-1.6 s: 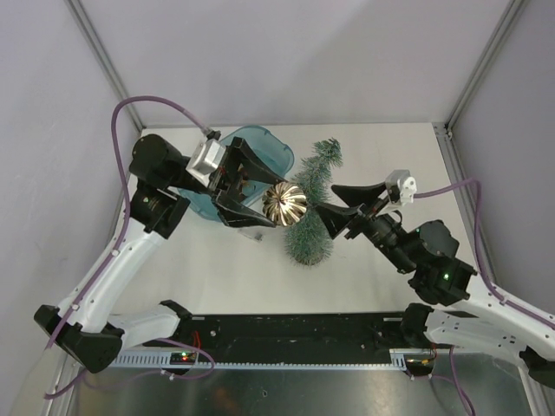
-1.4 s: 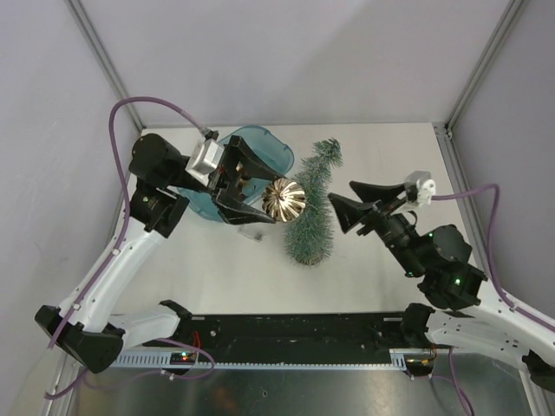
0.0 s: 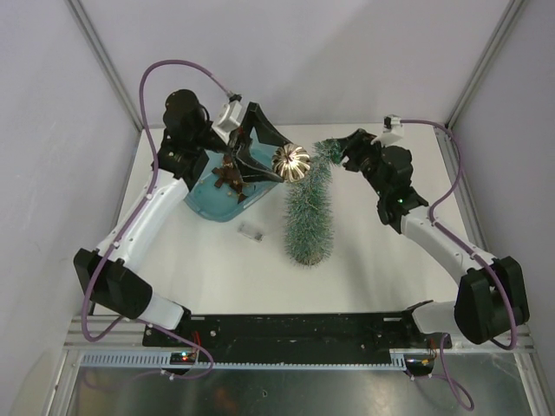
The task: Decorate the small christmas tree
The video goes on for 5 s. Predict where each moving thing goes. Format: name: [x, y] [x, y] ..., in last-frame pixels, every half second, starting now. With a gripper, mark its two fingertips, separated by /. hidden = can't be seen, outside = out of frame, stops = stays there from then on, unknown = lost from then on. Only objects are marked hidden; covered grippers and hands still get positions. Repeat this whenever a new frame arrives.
large ribbed gold bauble: [291, 163] [291, 160] [291, 158] [290, 161] [288, 163] [289, 167] [291, 170] [281, 250] [259, 325] [233, 362] [251, 371]
robot's left gripper: [293, 149]/[284, 177] [294, 148]/[285, 174] [294, 146]/[285, 173] [290, 149]/[284, 175] [288, 148]/[283, 174] [288, 160]/[289, 180] [289, 162]/[291, 180] [287, 170]/[291, 191] [268, 163]/[279, 183] [221, 154]/[245, 163] [225, 157]/[242, 161]
robot's right gripper: [327, 140]/[342, 144] [312, 139]/[325, 141] [309, 140]/[321, 141] [309, 140]/[321, 141] [309, 140]/[321, 141] [309, 141]/[321, 142] [309, 142]/[321, 142] [307, 142]/[320, 143] [307, 143]/[320, 144] [311, 146]/[325, 147] [314, 151]/[330, 151]

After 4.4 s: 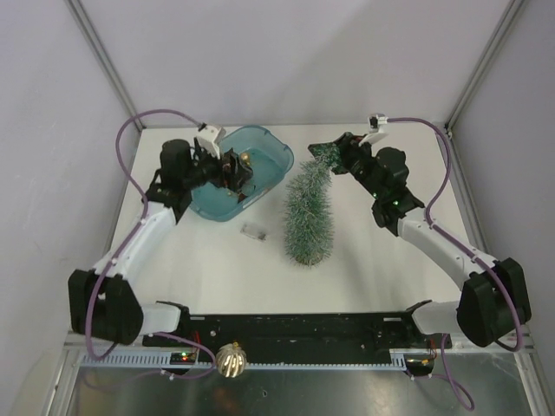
large ribbed gold bauble: [231, 361] [244, 370] [263, 369] [267, 369] [267, 370] [268, 365] stops
small green tinsel christmas tree: [310, 207] [310, 208] [312, 210] [314, 211] [315, 213] [315, 213] [315, 214] [316, 215] stops
dark brown bauble: [245, 173] [245, 173] [245, 173] [247, 175] [249, 178] [249, 177] [248, 177] hidden hidden [259, 163] [261, 163]
brown ribbon bow: hidden [230, 165] [230, 163] [230, 155] [233, 150] [235, 171] [238, 189] stops
small clear battery box: [254, 231] [254, 231] [254, 231] [256, 231] [259, 231] [260, 231] [260, 231] [260, 231] [261, 231] [271, 231] [271, 231]
robot's left gripper: [228, 161]/[251, 172] [223, 151]/[243, 156] [221, 173]/[231, 174] [229, 172]/[229, 172] [225, 136]/[225, 136] [219, 169]/[225, 170] [236, 157]/[257, 164] [246, 176]/[257, 181] [253, 175]/[254, 175] [248, 141]/[260, 146] [254, 159]/[267, 165]
robot's right gripper: [310, 145]/[324, 146] [313, 150]/[328, 150] [321, 154]/[337, 154] [324, 156]/[341, 156] [325, 158]/[343, 158] [324, 159]/[345, 158] [325, 158]/[348, 158] [330, 156]/[357, 157] [342, 154]/[370, 155] [346, 156]/[375, 157] [349, 155]/[377, 157]

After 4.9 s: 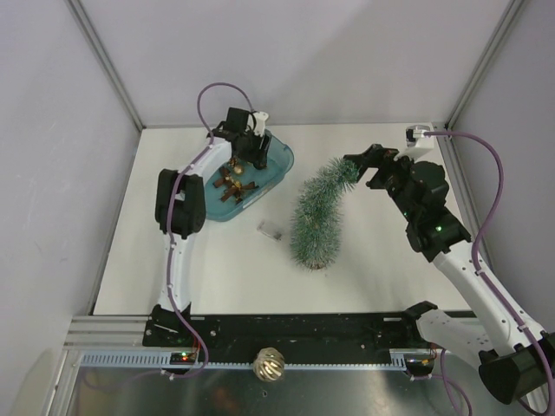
dark brown bauble: [259, 163] [265, 163] [271, 162] [273, 162] [274, 162] [274, 162] [275, 162] [275, 162] [273, 158] [264, 137] [259, 175]
robot's left gripper: [252, 157]/[266, 162] [261, 162]/[267, 164] [265, 171]/[265, 171] [262, 167]/[262, 167] [258, 153]/[268, 158] [267, 161]/[281, 169] [273, 157]/[284, 163] [271, 166]/[281, 172] [271, 162]/[280, 167] [258, 133]/[268, 143] [262, 171]/[263, 190]
robot's right gripper: [346, 156]/[375, 157] [352, 155]/[381, 159] [347, 137]/[371, 138] [362, 131]/[381, 132] [374, 131]/[393, 131] [375, 136]/[397, 136] [374, 138]/[397, 139] [375, 138]/[397, 138] [376, 139]/[399, 138] [381, 142]/[404, 141] [385, 150]/[409, 149]

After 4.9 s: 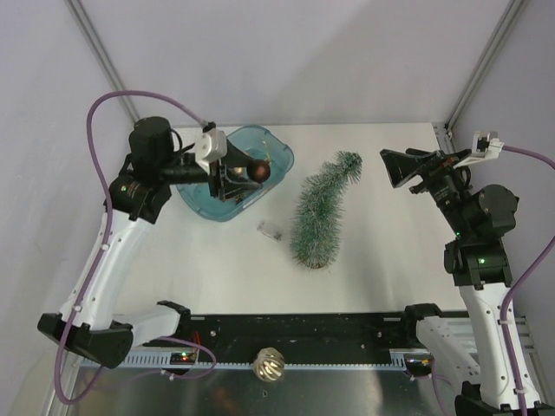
dark brown bauble: [258, 171] [266, 207] [280, 218] [280, 235] [280, 234] [284, 236] [289, 232] [294, 236] [298, 233] [295, 234] [292, 227]
robot's left gripper: [261, 166]/[263, 183] [272, 195]/[271, 217] [288, 210]/[284, 230] [284, 228]/[279, 246] [284, 227]/[278, 242] [289, 230]/[282, 245] [293, 225]/[286, 240] [299, 229]/[292, 244] [302, 225]/[295, 239] [297, 227]/[290, 241] [295, 220]/[288, 234]
robot's right gripper: [385, 149]/[409, 148] [386, 153]/[410, 152] [387, 153]/[411, 153] [383, 159]/[407, 159] stops

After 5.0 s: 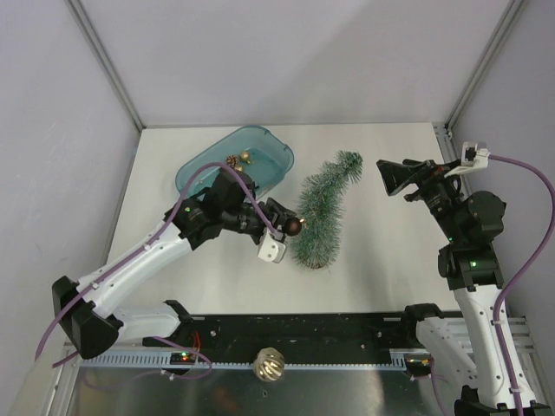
dark brown bauble: [292, 226] [290, 226] [294, 213] [293, 216] [287, 225] [289, 227] [290, 235] [290, 235] [289, 234] hidden hidden
robot's left gripper: [295, 218]/[289, 233] [292, 220]/[285, 235] [295, 206]/[290, 222] [294, 208]/[290, 223] [287, 217]/[283, 233] [289, 219]/[285, 235] [291, 228]/[287, 243] [293, 227]/[289, 242] [294, 221]/[289, 244] [292, 221]/[287, 244] [245, 178]/[257, 200]

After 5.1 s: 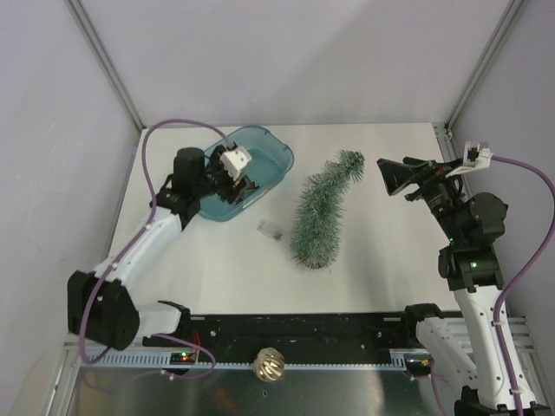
small gold bauble: hidden [238, 170] hidden hidden [252, 144] [273, 191] [286, 208] [292, 210] [287, 226] [289, 222] [291, 219]
robot's left gripper: [233, 166]/[248, 184] [235, 143]/[248, 152] [235, 168]/[245, 174] [238, 171]/[246, 175] [249, 134]/[255, 143] [276, 188]/[275, 202] [292, 206]/[288, 219] [295, 208]/[291, 221] [290, 223]/[286, 235] [292, 219]/[288, 231] [293, 215]/[290, 227]
robot's right gripper: [381, 158]/[405, 157] [378, 161]/[403, 160] [379, 165]/[405, 165] [377, 167]/[403, 166] [376, 168]/[403, 167] [375, 169]/[401, 168] [373, 170]/[398, 169] stops

